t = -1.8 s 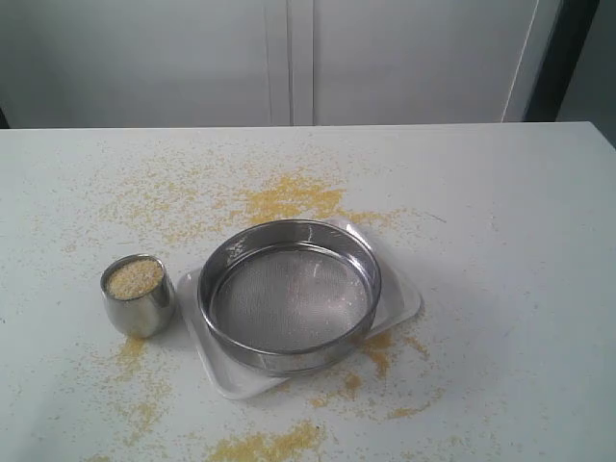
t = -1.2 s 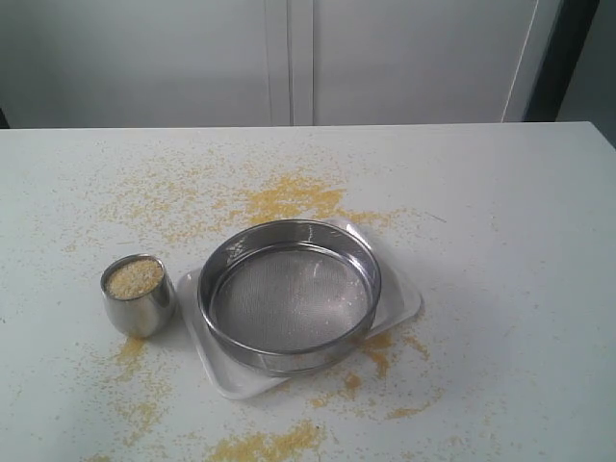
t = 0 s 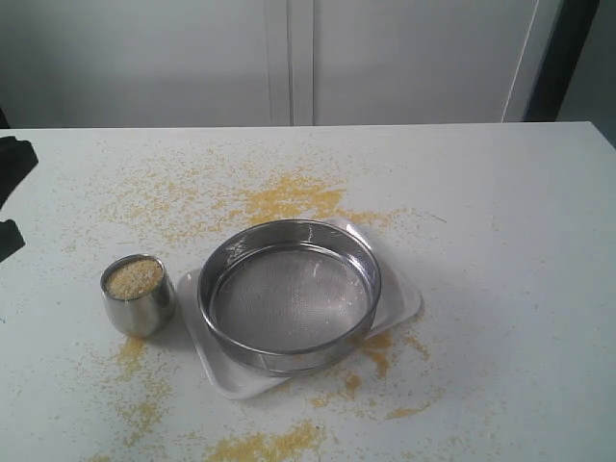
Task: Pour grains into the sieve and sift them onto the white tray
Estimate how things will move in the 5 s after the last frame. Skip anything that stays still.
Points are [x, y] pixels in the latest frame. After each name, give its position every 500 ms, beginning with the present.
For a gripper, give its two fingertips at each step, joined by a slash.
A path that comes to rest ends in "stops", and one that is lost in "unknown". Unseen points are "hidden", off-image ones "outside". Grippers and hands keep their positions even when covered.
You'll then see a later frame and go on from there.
small steel cup: [139, 295] [139, 295] [139, 295] [139, 295] [139, 295] [139, 295] [139, 295] [139, 295] [138, 295] [136, 293] [116, 286]
yellow and white grains: [135, 280] [135, 280] [135, 280] [135, 280] [135, 280] [135, 280] [135, 280] [135, 280] [134, 279] [131, 278] [111, 271]
robot's left gripper: [20, 144]/[38, 147] [37, 159]/[108, 177] [93, 198]/[158, 229] [115, 226]/[176, 251] [122, 249]/[181, 271] [132, 264]/[189, 286] [137, 266]/[193, 287] [139, 268]/[190, 288] [136, 276]/[188, 297] [137, 278]/[183, 298] [113, 281]/[164, 297]

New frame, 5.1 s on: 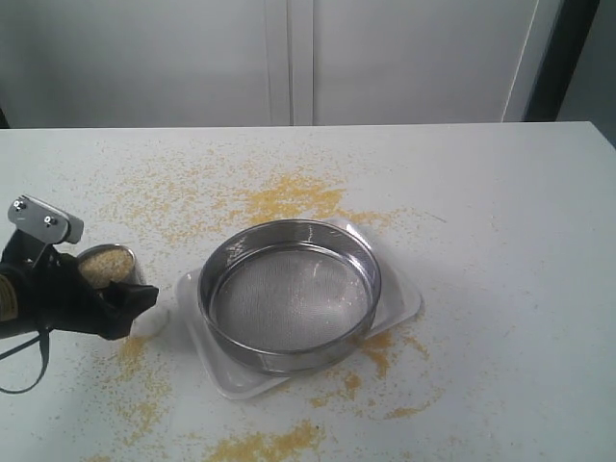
small steel cup: [112, 284] [84, 242] [86, 213] [118, 183] [174, 174] [221, 187] [241, 193] [247, 202] [251, 213] [252, 241] [255, 240]
yellow and white grains: [106, 269] [76, 228] [79, 200] [111, 170] [169, 161] [222, 174] [246, 180] [258, 190] [267, 202] [271, 239] [282, 245]
robot's left gripper: [109, 273]/[161, 289] [82, 231]/[141, 249] [65, 208]/[129, 221] [114, 175]/[179, 195] [164, 170]/[231, 191] [214, 179]/[277, 210] [230, 179]/[290, 212] [238, 188]/[297, 227] [236, 190]/[292, 237] [241, 221]/[285, 279] [246, 217]/[282, 278]

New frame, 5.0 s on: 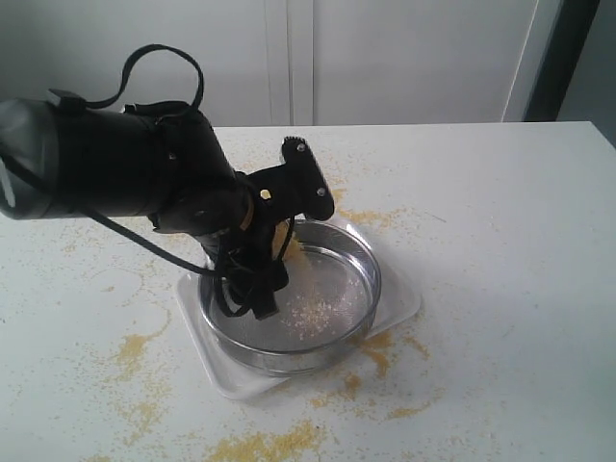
small steel cup: [255, 240] [250, 246] [248, 250] [250, 246] [247, 244] [245, 242] [244, 239] [243, 242] [243, 254] [241, 252] [240, 248]
yellow and white grains: [282, 245] [287, 266] [294, 284] [298, 291] [300, 295] [301, 296] [301, 298] [300, 299] [297, 302] stops
robot's left gripper: [246, 217]/[282, 278] [245, 215]/[280, 278] [242, 225]/[270, 289] [243, 219]/[270, 284] [244, 215]/[266, 281] [247, 212]/[264, 280] [250, 211]/[263, 280] [252, 202]/[257, 272] [252, 217]/[252, 285] [252, 213]/[251, 281] [253, 203]/[248, 271]

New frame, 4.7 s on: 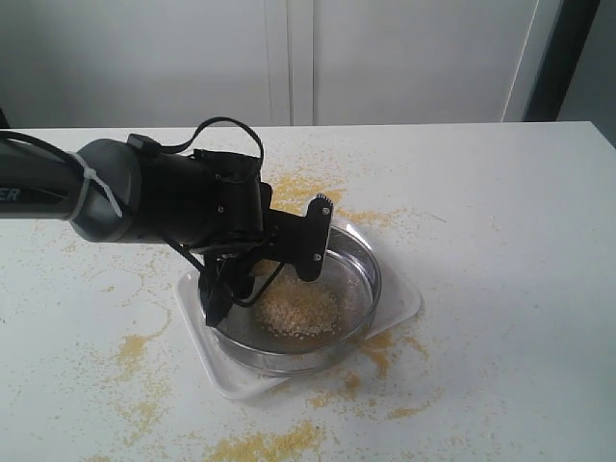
small steel cup: [241, 250] [240, 247] [239, 243] [244, 238] [252, 222] [256, 227] [255, 224] [254, 237] [248, 227] [252, 211] [258, 194]
robot's left gripper: [253, 209]/[249, 277] [254, 199]/[247, 267] [256, 197]/[247, 264] [265, 194]/[252, 261] [265, 169]/[255, 237] [278, 170]/[259, 238] [273, 168]/[253, 234] [271, 181]/[246, 245] [273, 194]/[241, 257] [295, 183]/[251, 238] [304, 160]/[247, 204]

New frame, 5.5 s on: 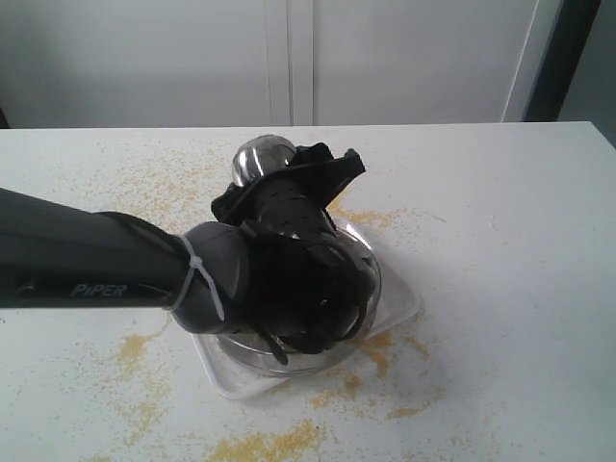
small steel cup: [267, 176] [268, 192] [224, 178] [180, 172] [142, 161] [157, 170] [184, 183] [194, 189] [200, 194] stops
robot's left gripper: [308, 153]/[249, 197] [304, 171]/[248, 222] [248, 141]/[225, 216] [167, 150]/[217, 206] [128, 152]/[192, 179] [125, 155]/[185, 161] [175, 174]/[224, 177] [187, 189]/[234, 189] [185, 194]/[240, 190] [172, 176]/[233, 173] [146, 132]/[215, 128]

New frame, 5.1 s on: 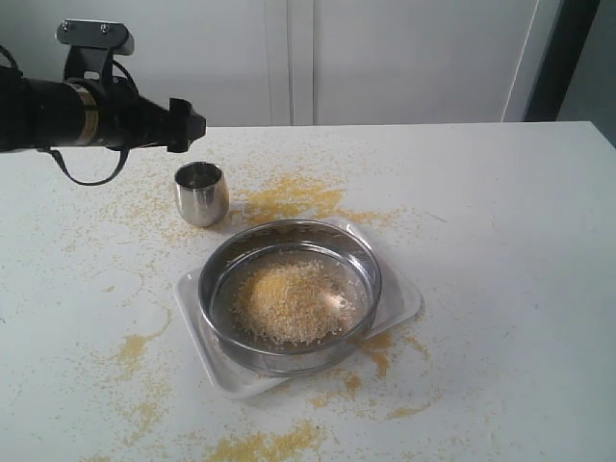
robot's left gripper: [143, 123]/[211, 121] [131, 61]/[135, 62] outside [25, 217]/[30, 218] outside outside outside stops
robot's right gripper: outside outside outside outside outside outside outside outside [612, 151]/[613, 151] [474, 235]/[474, 235] [399, 232]/[399, 232]

